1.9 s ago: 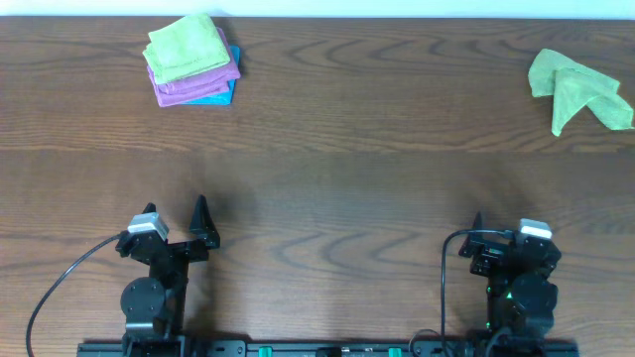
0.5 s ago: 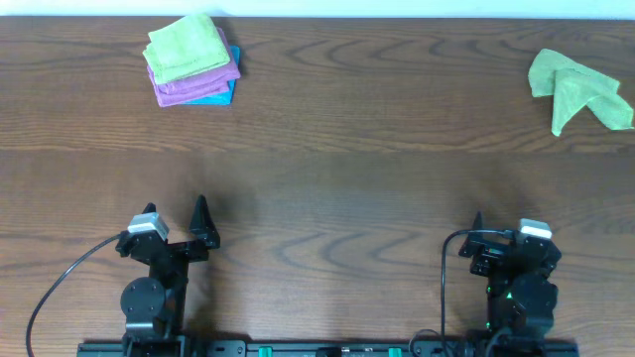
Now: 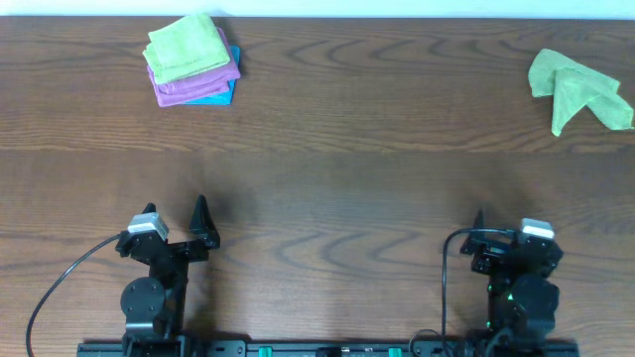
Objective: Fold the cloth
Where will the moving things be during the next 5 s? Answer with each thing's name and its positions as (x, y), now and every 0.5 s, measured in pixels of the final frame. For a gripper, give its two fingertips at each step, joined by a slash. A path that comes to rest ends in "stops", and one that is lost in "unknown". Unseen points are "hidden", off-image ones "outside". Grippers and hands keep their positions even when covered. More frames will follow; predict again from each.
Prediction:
robot's right gripper: (483, 209)/(539, 221) (545, 150)/(609, 173) (559, 58)/(614, 72) (575, 31)/(620, 50) (550, 50)/(584, 72) (538, 74)/(569, 96) (550, 123)/(581, 139) (563, 108)/(594, 120) (540, 107)/(569, 116) (548, 113)/(573, 120) (561, 126)/(561, 126)

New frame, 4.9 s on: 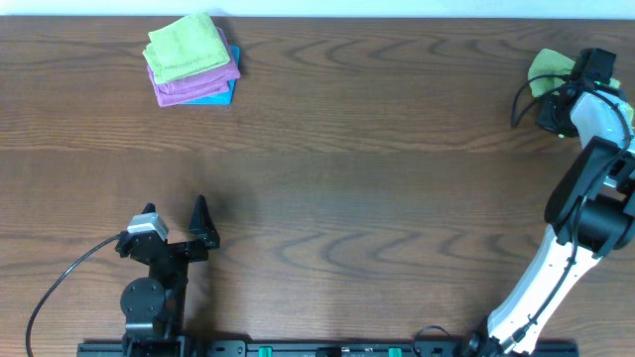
light green cloth: (577, 90) (579, 86) (571, 105) (518, 147) (451, 129) (396, 137) (389, 152) (414, 173) (439, 193) (412, 179) (363, 150)
robot's right gripper: (559, 124)/(564, 125) (571, 104)/(571, 104) outside outside (503, 90)/(503, 90) (421, 101)/(421, 101) (456, 104)/(456, 104) (442, 100)/(442, 100) (494, 156)/(494, 156) (402, 138)/(439, 123) (424, 166)/(477, 154)

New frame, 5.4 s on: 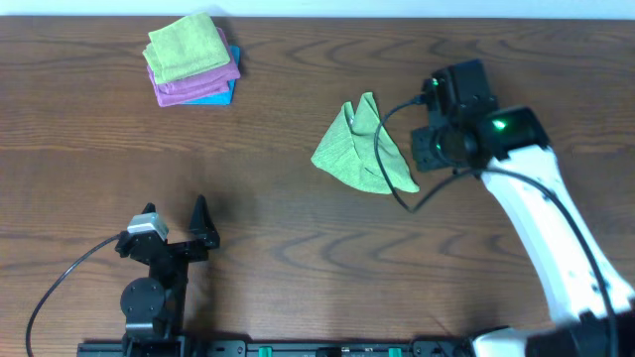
light green cloth: (363, 150) (363, 150) (363, 150) (363, 150) (367, 143) (373, 133) (383, 126) (397, 122) stops
robot's left gripper: (154, 203)/(202, 197) (154, 203)/(202, 197) (154, 203)/(202, 197) (154, 203)/(202, 197) (154, 203)/(202, 197) (154, 203)/(202, 197) (154, 203)/(202, 197) (154, 203)/(202, 197) (154, 203)/(202, 197) (149, 203)/(197, 195) (216, 202)/(249, 216)
robot's right gripper: (417, 148)/(437, 145) (378, 120)/(398, 115) (365, 105)/(382, 99) (362, 112)/(374, 109) (364, 116)/(369, 115) (375, 86)/(375, 86) (410, 62)/(410, 62) (421, 70)/(469, 56) (424, 93)/(432, 91) (447, 66)/(497, 56) (467, 143)/(537, 130)

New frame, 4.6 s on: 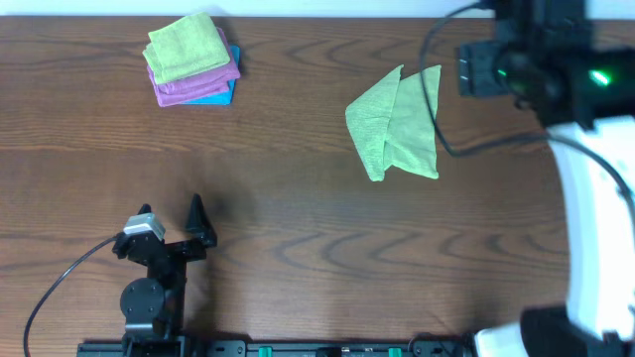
robot's left gripper: (150, 203)/(198, 195) (229, 207)/(257, 224) (238, 213)/(261, 229) (241, 194)/(267, 210) (312, 120)/(343, 133) (339, 54)/(375, 77) (361, 59)/(394, 82) (389, 88)/(420, 114) (383, 93)/(408, 113) (367, 88)/(396, 110) (370, 97)/(397, 122)
robot's right gripper: (465, 67)/(519, 59) (476, 177)/(550, 162) (479, 259)/(549, 245) (479, 247)/(549, 236) (479, 229)/(549, 222) (507, 217)/(582, 225) (493, 199)/(565, 209) (495, 213)/(567, 222) (491, 218)/(561, 226) (489, 211)/(560, 219) (486, 207)/(557, 214)

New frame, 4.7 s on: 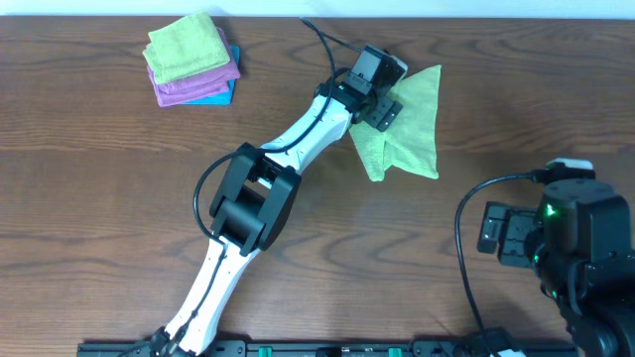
light green cloth: (397, 122) (398, 122) (399, 122) (382, 118) (369, 116) (365, 115) (365, 115) (365, 115) (364, 114) (356, 115) (347, 118)
robot's left gripper: (364, 89)/(393, 113) (372, 99)/(399, 124) (350, 88)/(376, 115) (319, 82)/(337, 99) (301, 94)/(319, 106) (300, 97)/(318, 107) (302, 99)/(321, 108) (303, 100)/(321, 109) (313, 108)/(319, 110) (305, 109)/(305, 110) (289, 107)/(291, 107)
robot's right gripper: (488, 208)/(559, 216) (486, 208)/(557, 214) (486, 205)/(557, 211) (484, 200)/(556, 205) (456, 168)/(483, 167) (409, 149)/(409, 149) (388, 151)/(388, 151) (393, 157)/(393, 157) (397, 160)/(397, 160) (411, 164)/(411, 164) (436, 168)/(436, 168)

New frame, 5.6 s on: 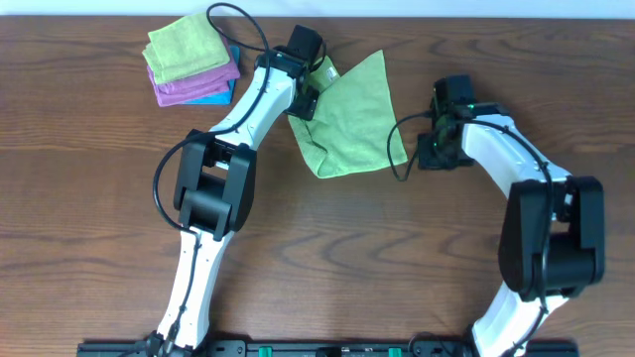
light green cloth: (345, 119) (344, 118) (344, 118) (344, 118) (345, 118) (346, 118) (346, 118) (348, 119) (351, 122) (357, 130) (350, 133)
robot's left gripper: (266, 96)/(303, 109) (303, 69)/(316, 73) (329, 43)/(330, 43) (328, 67)/(329, 67) (324, 60)/(324, 60) (323, 69)/(324, 70) (323, 69)/(323, 70) (322, 70)/(323, 70) (321, 72)/(322, 72) (320, 75)/(321, 75) (320, 78)/(320, 78)
robot's right gripper: (434, 160)/(434, 160) (429, 146)/(429, 146) (402, 139)/(402, 139) (403, 140)/(403, 140) (403, 142)/(403, 142) (403, 138)/(403, 138) (389, 151)/(389, 151) (389, 150)/(389, 150) (398, 163)/(398, 163) (400, 176)/(400, 176) (394, 190)/(394, 190)

